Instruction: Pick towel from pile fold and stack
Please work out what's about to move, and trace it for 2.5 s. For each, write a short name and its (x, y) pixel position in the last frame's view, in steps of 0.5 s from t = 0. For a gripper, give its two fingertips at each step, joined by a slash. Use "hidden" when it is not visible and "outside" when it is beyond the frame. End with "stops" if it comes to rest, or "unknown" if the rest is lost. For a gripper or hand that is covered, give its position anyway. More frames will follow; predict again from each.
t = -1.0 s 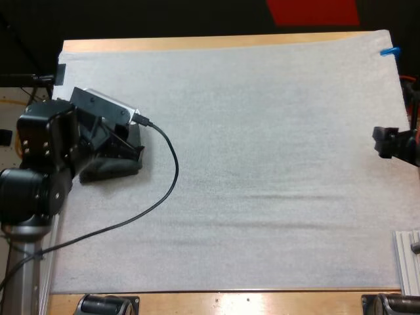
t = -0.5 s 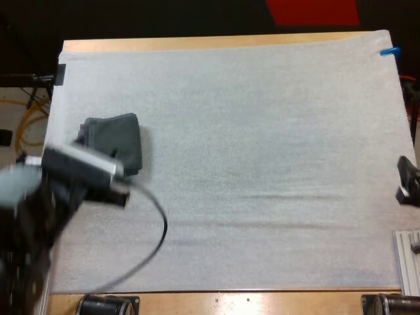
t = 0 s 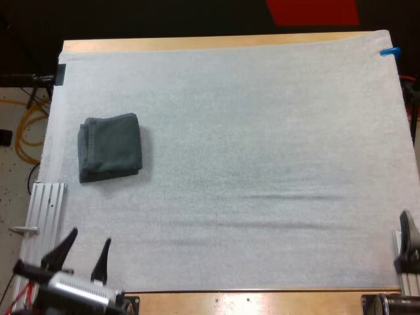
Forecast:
robot's left gripper: (75, 232)/(106, 241) (77, 262)/(106, 268) (70, 227)/(99, 228) (93, 225)/(119, 228) stops
robot's right gripper: (403, 215)/outside (399, 235)/outside (391, 223)/outside (374, 226)/outside (369, 227)/(415, 213) (370, 227)/(416, 213)

